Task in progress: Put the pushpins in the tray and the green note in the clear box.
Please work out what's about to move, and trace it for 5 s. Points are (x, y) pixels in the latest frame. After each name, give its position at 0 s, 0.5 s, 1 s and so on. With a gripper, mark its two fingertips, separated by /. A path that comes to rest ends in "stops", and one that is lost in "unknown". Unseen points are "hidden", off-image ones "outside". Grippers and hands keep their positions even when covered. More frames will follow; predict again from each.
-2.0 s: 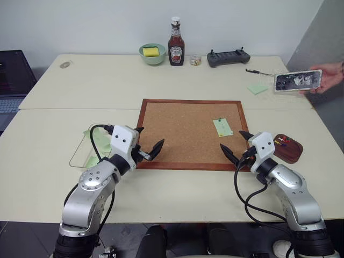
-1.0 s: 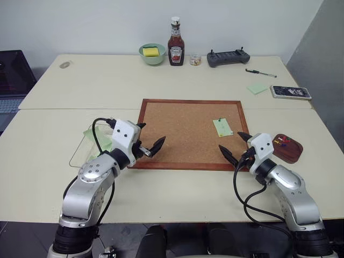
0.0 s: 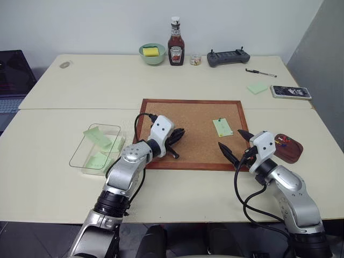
dark green pushpin: (220, 120) (221, 120) (221, 120) (221, 120) (221, 120) (221, 120) (243, 117) (265, 113) (289, 144) (291, 148) hidden
left gripper: (184, 129)/(185, 131) (185, 131)/(185, 133) (187, 133)/(188, 135) stops
right gripper: (238, 130)/(218, 142) (237, 123)/(218, 135) (236, 115)/(218, 127) (231, 116)/(219, 124) (226, 117)/(219, 122) (222, 117)/(220, 119) (244, 114)/(242, 116) (265, 110)/(263, 112) (290, 142)/(288, 144) (296, 144)/(288, 149) (270, 124)/(256, 135)

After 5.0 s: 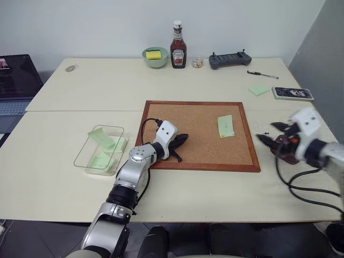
green paper note: (226, 126) (226, 126) (226, 126) (227, 126) (226, 126) (225, 126) (225, 126) (226, 126) (225, 126) (223, 123) (221, 121)
clear pushpin: (234, 133) (234, 133) (234, 133) (235, 129) (258, 132) (291, 147) hidden hidden hidden hidden hidden
yellow pushpin: (223, 136) (223, 136) (223, 136) (223, 136) (222, 136) (221, 136) (221, 136) (223, 136) (222, 136) (219, 130) (216, 126)
right gripper: (270, 124)/(256, 135) (239, 126)/(228, 133) (235, 131)/(232, 134) (236, 127)/(234, 129) (259, 130)/(258, 132) (293, 141)/(287, 147) (296, 132)/(279, 145) (232, 129)/(221, 139) (227, 132)/(220, 138) (221, 127)/(218, 131) (217, 124)/(216, 126)

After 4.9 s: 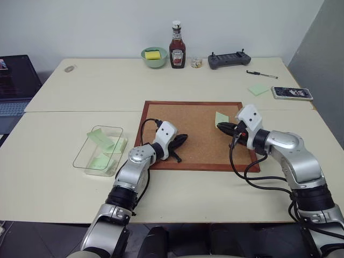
green paper note: (221, 120) (218, 121) (213, 121) (210, 122) (210, 120) (208, 117) stops
yellow pushpin: (217, 126) (213, 129) (208, 131) (206, 133) (204, 132) (206, 128) (211, 124) (213, 121) (215, 119) (216, 118) (223, 108)
left gripper: (187, 134)/(188, 137) (192, 127)/(196, 130) (208, 123)/(211, 125) (213, 119)/(215, 120) (212, 115)/(213, 117) (210, 113)/(210, 115) (208, 113)/(208, 114) stops
right gripper: (218, 124)/(217, 126) (214, 126)/(212, 129) (208, 130)/(207, 132) (206, 131)/(204, 134) (204, 130)/(203, 133) (206, 127)/(205, 129) (211, 121)/(209, 125) (213, 119)/(212, 121) (215, 116)/(214, 118) (216, 115)/(215, 117) (224, 106)/(224, 108)

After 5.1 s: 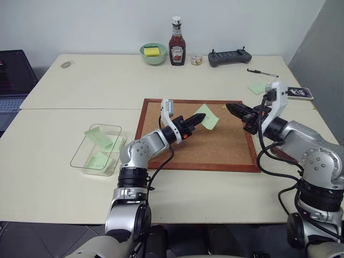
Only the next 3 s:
green paper note: (206, 117) (208, 120) (211, 123) (211, 123) (209, 121) (160, 131) (104, 149)
yellow pushpin: (225, 106) (259, 125) (294, 149) (289, 150) hidden hidden hidden
left gripper: (205, 113)/(206, 114) (207, 116)/(208, 117) (210, 119)/(211, 121) (210, 119)/(210, 121) (207, 118)/(208, 119) (156, 125)/(157, 126) (96, 139)/(98, 141)
right gripper: (226, 104)/(226, 105) (260, 123)/(258, 125) (295, 147)/(293, 149) (295, 143)/(285, 153) (288, 124)/(267, 137) (236, 121)/(224, 141) (187, 126)/(184, 151)

